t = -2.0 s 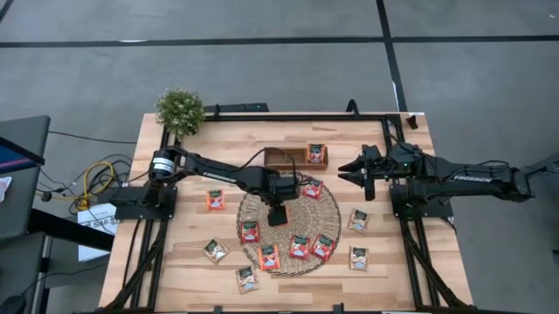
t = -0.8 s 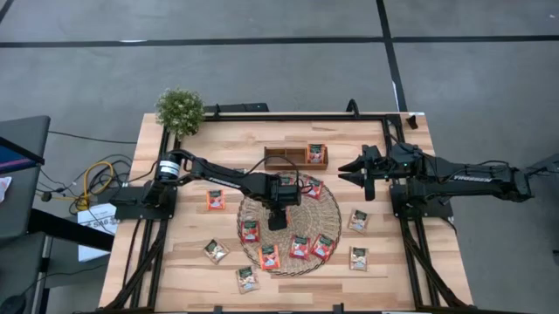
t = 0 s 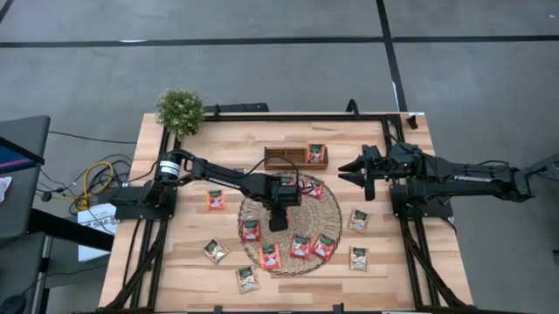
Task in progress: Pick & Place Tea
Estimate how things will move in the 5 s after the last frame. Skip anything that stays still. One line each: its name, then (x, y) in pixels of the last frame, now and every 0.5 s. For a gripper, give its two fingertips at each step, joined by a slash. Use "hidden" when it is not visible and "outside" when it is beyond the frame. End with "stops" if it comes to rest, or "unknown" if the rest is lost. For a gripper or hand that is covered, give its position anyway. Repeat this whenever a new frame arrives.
orange tea bag: (282, 216) (285, 211) (299, 201) (313, 191) (318, 186) (318, 185) (319, 185) (322, 186) (322, 186) (324, 186) (325, 176)
robot's left gripper: (281, 205)/(282, 211) (285, 206)/(285, 207) (294, 200)/(294, 200) (314, 189)/(314, 189) (319, 186)/(319, 186) (319, 184)/(319, 184) (319, 184)/(319, 184) (323, 185)/(323, 185) (323, 185)/(323, 185) (323, 185)/(323, 185) (312, 173)/(315, 181)
robot's right gripper: (338, 175)/(338, 169) (338, 175)/(338, 170) (338, 175)/(338, 170) (333, 180)/(333, 174) (327, 183)/(327, 172) (325, 184)/(324, 174) (326, 187)/(324, 177) (326, 187)/(324, 178) (325, 183)/(325, 181) (325, 182)/(325, 182) (324, 176)/(324, 176)

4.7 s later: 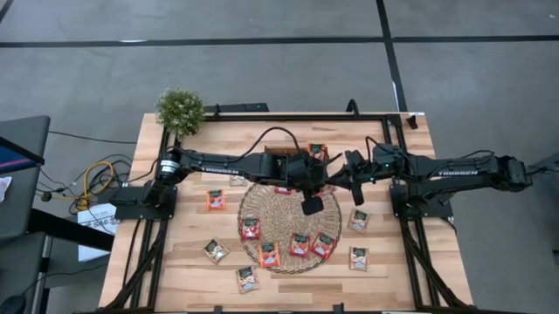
orange tea bag: (325, 187) (324, 169) (322, 152) (316, 145) (312, 144) (312, 145) (312, 146) (312, 147) (313, 151) stops
robot's left gripper: (322, 183)/(322, 186) (296, 169)/(298, 178) (270, 160)/(274, 168) (259, 165)/(263, 173) (243, 164)/(249, 170) (241, 162)/(246, 169) (241, 163)/(246, 170) (241, 162)/(246, 170) (241, 162)/(246, 170) (241, 163)/(246, 171) (242, 168)/(247, 174)
robot's right gripper: (325, 181)/(325, 181) (325, 167)/(325, 167) (323, 144)/(323, 144) (319, 139)/(319, 139) (313, 139)/(313, 139) (315, 139)/(315, 139) (314, 139)/(314, 139) (315, 143)/(315, 143) (313, 143)/(316, 141) (314, 137)/(318, 133) (326, 143)/(329, 138)

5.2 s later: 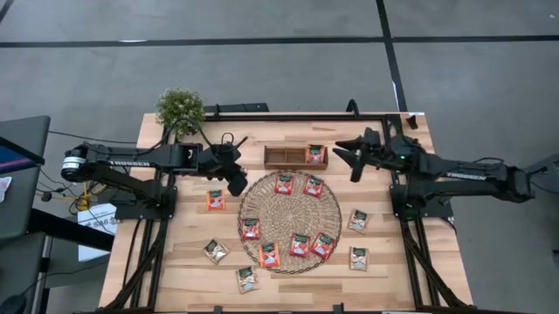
robot's left gripper: (242, 167)/(247, 173) (251, 172)/(253, 180) (240, 182)/(240, 188) (236, 185)/(235, 192) (234, 186)/(235, 192) (218, 184)/(221, 190) (214, 189)/(218, 195) (215, 186)/(219, 192) (214, 187)/(217, 194) (213, 192)/(216, 197) (213, 191)/(213, 191)
robot's right gripper: (333, 149)/(335, 143) (339, 155)/(341, 151) (341, 165)/(341, 159) (344, 179)/(343, 172) (344, 189)/(342, 183) stops

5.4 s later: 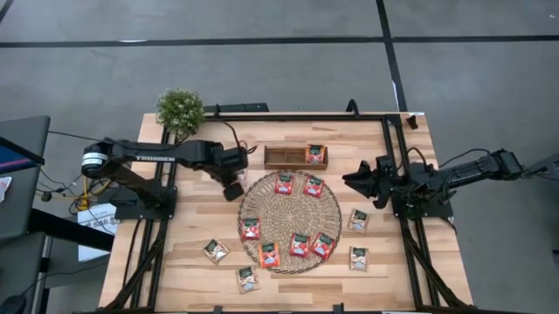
orange tea bag: hidden hidden (312, 176) (315, 173) (317, 171) (318, 170) (318, 170) (319, 170) (322, 167) (321, 162) (317, 156)
robot's left gripper: (236, 179)/(236, 179) (288, 168)/(288, 168) (316, 172)/(316, 172) (319, 165)/(319, 165) (322, 164)/(322, 164) (321, 164)/(321, 164) (320, 165)/(320, 165) (320, 165)/(320, 165) (317, 163)/(318, 168) (275, 163)/(278, 172) (262, 165)/(267, 174)
robot's right gripper: (345, 181)/(342, 177) (346, 179)/(344, 174) (341, 180)/(340, 175) (338, 175)/(338, 167) (331, 169)/(333, 162) (321, 168)/(324, 160) (321, 165)/(323, 161) (322, 163)/(322, 163) (323, 159)/(323, 159) (326, 155)/(326, 155) (325, 145)/(325, 145)

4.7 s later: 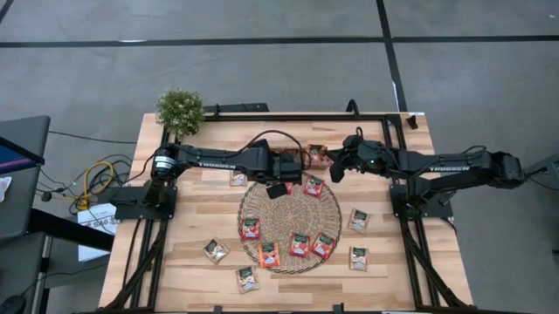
orange tea bag: (321, 160) (316, 154) (313, 148) (312, 149) (312, 150) (313, 152) stops
robot's left gripper: (268, 162)/(272, 171) (256, 167)/(262, 175) (241, 171)/(246, 178) (236, 172)/(241, 179) stops
robot's right gripper: (325, 152)/(325, 152) (320, 145)/(320, 145) (314, 141)/(314, 141) (311, 142)/(311, 142) (312, 142)/(312, 142) (311, 144)/(313, 142) (311, 144)/(315, 141) (314, 139)/(314, 139) (316, 137)/(316, 137) (318, 157)/(318, 157) (318, 152)/(318, 152)

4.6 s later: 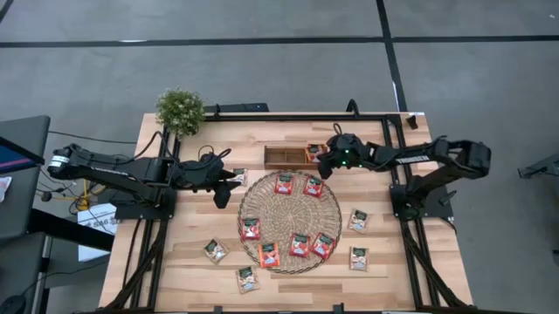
robot's left gripper: (237, 175)/(241, 183) (237, 175)/(241, 183) (237, 175)/(241, 183) (240, 179)/(245, 186) (262, 209)/(264, 215) (277, 231)/(279, 240) (270, 244)/(274, 251) (272, 246)/(274, 257) (274, 237)/(277, 252) (269, 238)/(272, 254) (270, 237)/(273, 250)
robot's right gripper: (316, 157)/(316, 157) (319, 152)/(319, 152) (323, 144)/(323, 144) (333, 174)/(333, 174) (344, 181)/(344, 181) (348, 186)/(348, 186) stops

